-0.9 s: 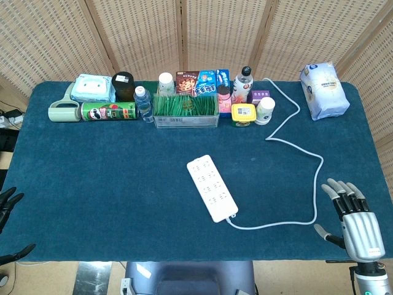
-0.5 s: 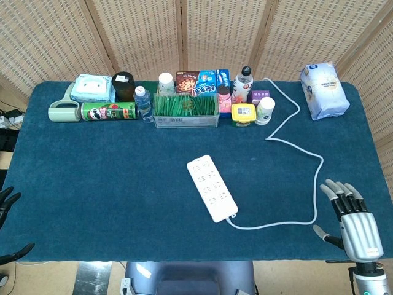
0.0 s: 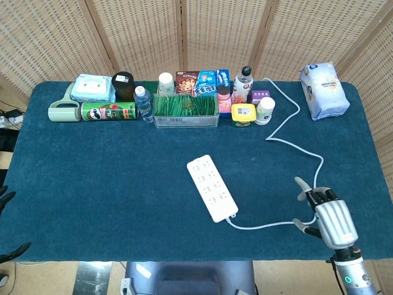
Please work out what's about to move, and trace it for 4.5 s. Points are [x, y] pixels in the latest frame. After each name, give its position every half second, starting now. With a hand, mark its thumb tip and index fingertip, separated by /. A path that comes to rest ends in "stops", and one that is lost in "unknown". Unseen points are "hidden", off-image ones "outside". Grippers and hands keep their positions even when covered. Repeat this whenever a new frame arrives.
right robot hand: [294, 220]/[296, 178] [266, 214]/[255, 188] [243, 224]/[231, 208] [230, 223]/[219, 208] [228, 220]/[220, 207] [228, 218]/[222, 206] [228, 219]/[222, 206] [227, 219]/[220, 206] [227, 205]/[217, 191] [262, 220]/[255, 183]

